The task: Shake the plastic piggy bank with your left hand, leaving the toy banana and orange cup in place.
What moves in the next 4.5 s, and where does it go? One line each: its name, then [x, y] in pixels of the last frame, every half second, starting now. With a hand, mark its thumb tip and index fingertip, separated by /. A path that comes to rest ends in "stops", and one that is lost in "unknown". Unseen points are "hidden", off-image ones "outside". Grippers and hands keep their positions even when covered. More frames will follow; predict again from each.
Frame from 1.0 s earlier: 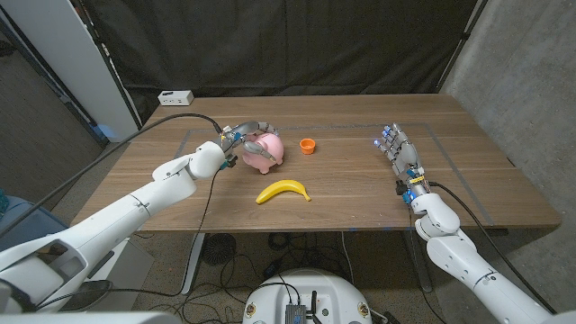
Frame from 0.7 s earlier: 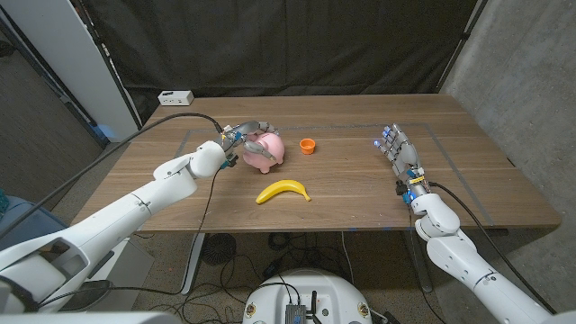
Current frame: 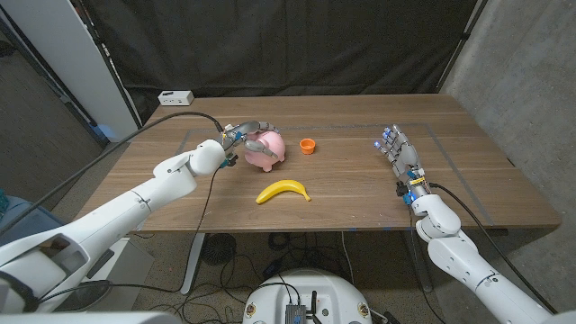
left robot hand: [277, 157]/[278, 132] [279, 151]/[277, 130] [279, 152]/[277, 130] [278, 147]/[276, 124] [279, 139]/[273, 115] [277, 121]/[266, 105] [265, 109]/[254, 98] [247, 102]/[238, 98] [230, 103]/[226, 106] [220, 109]/[220, 116]

